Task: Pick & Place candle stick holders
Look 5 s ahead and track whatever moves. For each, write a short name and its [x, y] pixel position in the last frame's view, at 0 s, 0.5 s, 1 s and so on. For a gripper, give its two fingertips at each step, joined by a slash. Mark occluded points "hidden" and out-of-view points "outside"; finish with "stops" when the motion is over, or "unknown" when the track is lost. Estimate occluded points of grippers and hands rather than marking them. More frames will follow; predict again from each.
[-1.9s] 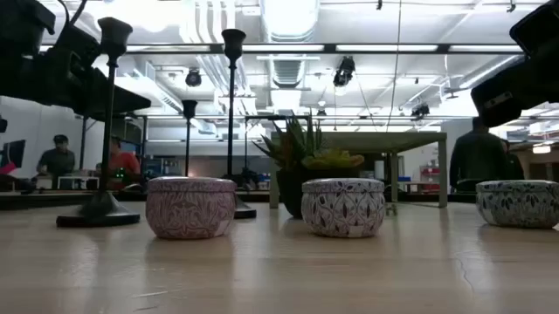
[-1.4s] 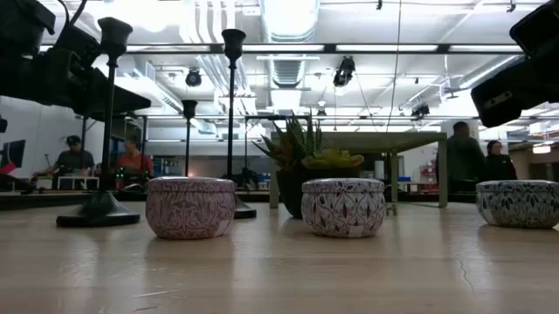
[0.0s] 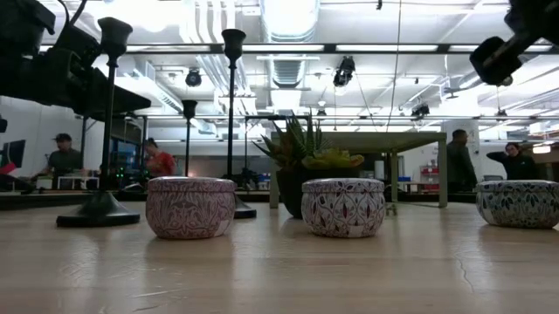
pink glass candle holder: hidden hidden hidden hidden hidden hidden hidden hidden [543, 157] [479, 100] [397, 75]
green patterned candle tin: [519, 204] [519, 204] [519, 204] [519, 204] [519, 204] [519, 204] [519, 204] [505, 204] [497, 203] stops
robot's right gripper: outside outside outside outside/[556, 76] outside outside outside outside outside [471, 61]/[471, 62] [406, 58]/[407, 59]

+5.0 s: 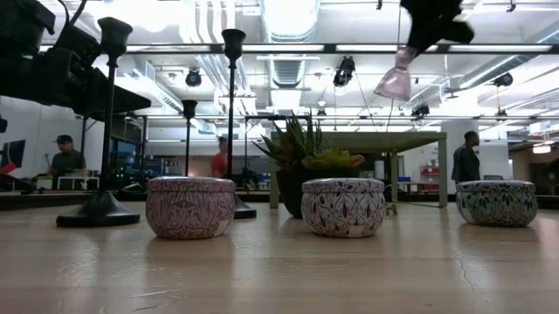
pink glass candle holder: [397, 75] [385, 117] [378, 126] [381, 126] [384, 126] stops
robot's right gripper: [406, 58]/[407, 59] [391, 101]/[393, 102] [382, 114]/[384, 114] [387, 114]/[389, 114] [387, 115]/[390, 116] [384, 111]/[394, 115] [388, 87]/[400, 93] [402, 36]/[410, 46] outside/[418, 3] outside/[455, 16] [541, 18]/[527, 41]

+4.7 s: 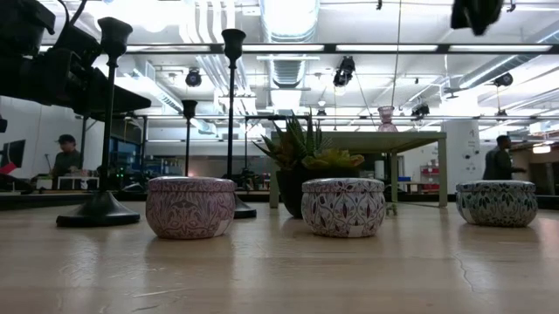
pink glass candle holder: hidden hidden hidden hidden hidden hidden hidden hidden hidden [513, 87] [421, 63]
robot's right gripper: [488, 12]/[484, 32] outside/[553, 45] outside outside outside outside outside outside outside [511, 37]/[510, 39] [424, 43]/[426, 45]

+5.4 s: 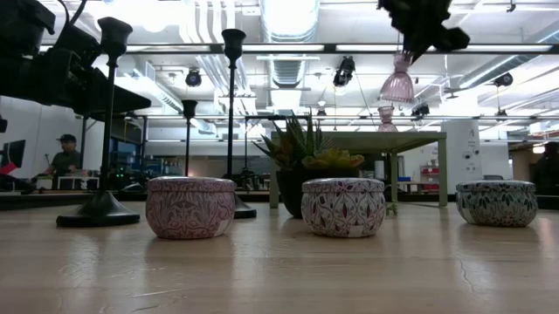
pink glass candle holder: [398, 78] [409, 99] [404, 108] [400, 117] [400, 118] [400, 117] [402, 117] [402, 118] [399, 119] stops
robot's right gripper: [405, 63]/[407, 64] [412, 85]/[414, 86] [410, 96]/[411, 96] [404, 103]/[405, 104] [403, 104]/[405, 105] [404, 105]/[406, 105] [405, 103]/[407, 104] [403, 103]/[406, 104] [399, 102]/[405, 105] [397, 103]/[402, 105] [394, 103]/[400, 105]

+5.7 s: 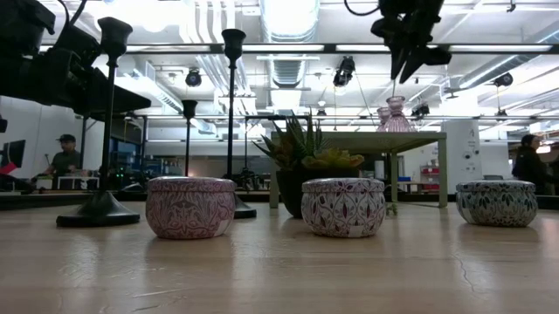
robot's right gripper: [393, 79]/[400, 83] [388, 60]/[394, 65] [379, 44]/[383, 49] [359, 16]/[361, 23] [355, 20]/[356, 30] [310, 35]/[310, 44] [303, 56]/[303, 67] [302, 45]/[301, 55] [302, 42]/[301, 53] [292, 41]/[291, 50] [271, 69]/[273, 79]

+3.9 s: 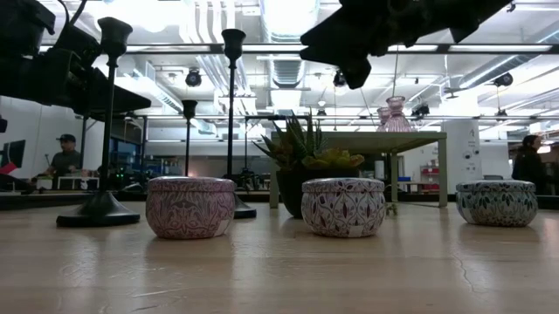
tall black candlestick holder: [231, 125] [231, 125] [231, 125] [231, 125] [231, 125] [231, 125] [231, 125] [231, 125] [231, 125] [239, 102] [250, 74]
robot's right gripper: [301, 44]/[300, 55] [293, 44]/[293, 53] [278, 69]/[280, 76] [263, 67]/[268, 81] [241, 77]/[249, 88] [238, 70]/[245, 80] [238, 71]/[246, 81] [238, 68]/[246, 80] [222, 86]/[232, 95] [225, 80]/[230, 85] [228, 78]/[228, 78]

